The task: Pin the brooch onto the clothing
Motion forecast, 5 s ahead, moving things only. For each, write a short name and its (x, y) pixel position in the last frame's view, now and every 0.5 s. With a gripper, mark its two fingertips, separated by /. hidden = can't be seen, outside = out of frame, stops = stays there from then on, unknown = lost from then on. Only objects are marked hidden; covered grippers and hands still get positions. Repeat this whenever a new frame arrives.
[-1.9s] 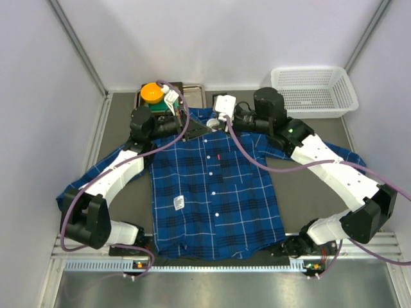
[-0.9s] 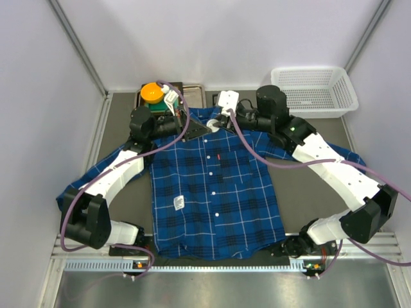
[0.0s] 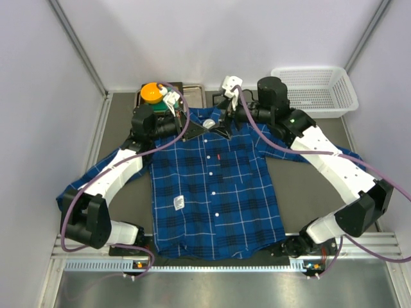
round brooch: (209, 124) (205, 127) (204, 137) (204, 141) (205, 144) (204, 123) (202, 113) (202, 115) (197, 113) (176, 131) (175, 143)
robot's left gripper: (208, 130)/(208, 130) (206, 131)/(206, 131) (201, 141)/(201, 141) (201, 145)/(201, 145) (203, 148)/(203, 148) (185, 124)/(188, 127) (189, 111)/(190, 113) (199, 115)/(199, 116) (196, 114)/(196, 114) (174, 133)/(174, 133) (175, 145)/(175, 145)
robot's right gripper: (209, 128)/(216, 109) (202, 130)/(212, 112) (212, 124)/(214, 117) (207, 138)/(207, 133) (204, 142)/(204, 142) (203, 121)/(203, 121) (202, 109)/(202, 109) (202, 112)/(202, 112) (201, 114)/(202, 109) (206, 118)/(211, 115) (190, 137)/(195, 135)

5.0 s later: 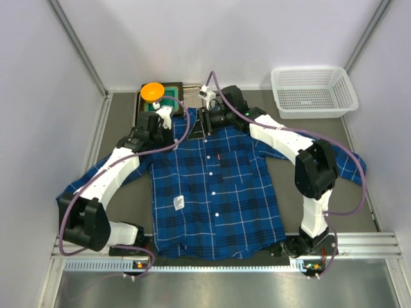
round brooch: (175, 144) (179, 144) (183, 144) (184, 144) (184, 142) (184, 141) (182, 139) (181, 137) (181, 135) (176, 140) hidden
robot's left gripper: (175, 145)/(175, 145) (179, 145)/(179, 145) (183, 144)/(183, 144) (184, 143)/(184, 143) (185, 144)/(185, 144) (183, 142)/(183, 142) (180, 139)/(180, 139) (180, 138)/(180, 138) (180, 136)/(180, 136) (176, 141)/(176, 141) (169, 149)/(169, 149)
robot's right gripper: (188, 138)/(193, 136) (183, 141)/(188, 140) (182, 142)/(186, 140) (184, 143)/(187, 142) (186, 143)/(188, 142) (186, 141)/(186, 141) (185, 137)/(185, 137) (185, 136)/(185, 136) (183, 133)/(183, 133) (180, 126)/(185, 123) (190, 136)/(197, 135)

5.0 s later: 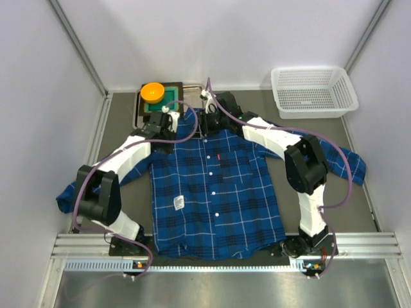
robot's left gripper: (170, 150)/(170, 150) (169, 145)/(169, 145) (170, 147)/(170, 147) (173, 147)/(173, 147) (176, 147)/(176, 147) (180, 147)/(180, 147) (173, 144)/(173, 144) (176, 145)/(176, 145) (175, 144)/(175, 144) (175, 140)/(175, 140) (180, 139)/(180, 139)
robot's right gripper: (191, 137)/(198, 135) (205, 138)/(211, 138) (216, 144)/(220, 145) (221, 148)/(225, 150) (226, 148)/(229, 150) (227, 150)/(230, 151) (228, 149)/(231, 150) (228, 148)/(231, 150) stops

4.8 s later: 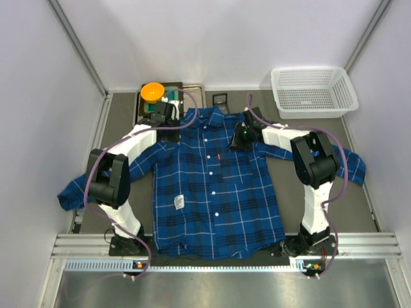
round brooch: (178, 141) (183, 141) (191, 146) (195, 149) (196, 151) (196, 151) (195, 149) (194, 146) (193, 144) stops
robot's left gripper: (179, 140)/(179, 140) (182, 142)/(182, 142) (191, 148)/(191, 148) (194, 150)/(194, 150) (195, 152)/(195, 152) (195, 152)/(195, 152) (195, 151)/(195, 151) (194, 148)/(194, 148) (193, 146)/(193, 146) stops
robot's right gripper: (228, 148)/(231, 150) (212, 139)/(217, 139) (207, 144)/(209, 137) (202, 154)/(201, 146) (199, 154)/(199, 150) (197, 154)/(197, 152) (196, 152)/(196, 151) (195, 149)/(195, 148) (195, 147)/(195, 146) (195, 147)/(195, 146) (195, 143)/(195, 143)

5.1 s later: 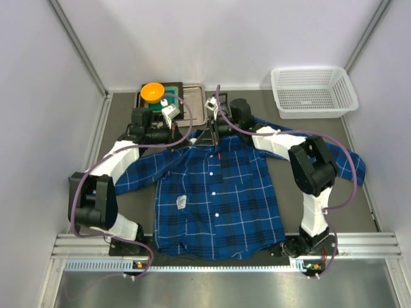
round brooch: (193, 141) (190, 144) (183, 139) hidden (198, 156) (198, 156) (197, 156) (184, 144) (182, 146) stops
robot's left gripper: (193, 144)/(193, 144) (190, 147)/(190, 147) (182, 141)/(182, 141) (189, 157)/(192, 167) (170, 136)/(177, 141) (177, 150)/(181, 152) (179, 153)/(179, 153) (156, 138)/(156, 138) (151, 150)/(151, 150) (159, 121)/(165, 124) (181, 136)/(187, 139)
robot's right gripper: (195, 143)/(195, 142) (198, 139)/(200, 136) (203, 134)/(207, 130) (223, 132)/(229, 127) (232, 128)/(239, 121) (244, 120)/(252, 113) (248, 124)/(251, 122) (256, 126)/(256, 126) (261, 136)/(261, 136) (251, 129)/(258, 122) (239, 132)/(245, 125)

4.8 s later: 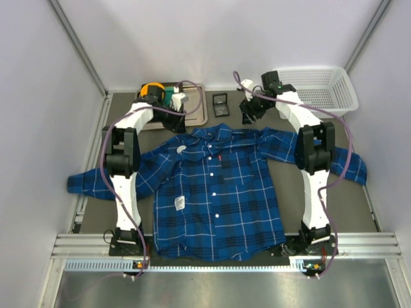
blue plaid shirt: (216, 190) (216, 190) (216, 188) (217, 186) (217, 184) stops
robot's left gripper: (180, 129)/(186, 133) (182, 138)/(185, 140) (184, 136)/(184, 136) (180, 124)/(180, 124) (173, 113)/(178, 116) (144, 119)/(153, 124) (162, 128)/(167, 131) (161, 124)/(161, 124) (156, 121)/(159, 122) (146, 122)/(156, 127) (129, 146)/(136, 149)
robot's right gripper: (242, 124)/(249, 117) (238, 135)/(242, 130) (240, 131)/(240, 131) (239, 115)/(239, 115) (239, 108)/(243, 105) (237, 120)/(247, 111) (238, 139)/(246, 132) (246, 155)/(252, 148) (246, 156)/(252, 148) (244, 148)/(250, 141) (245, 158)/(251, 151)

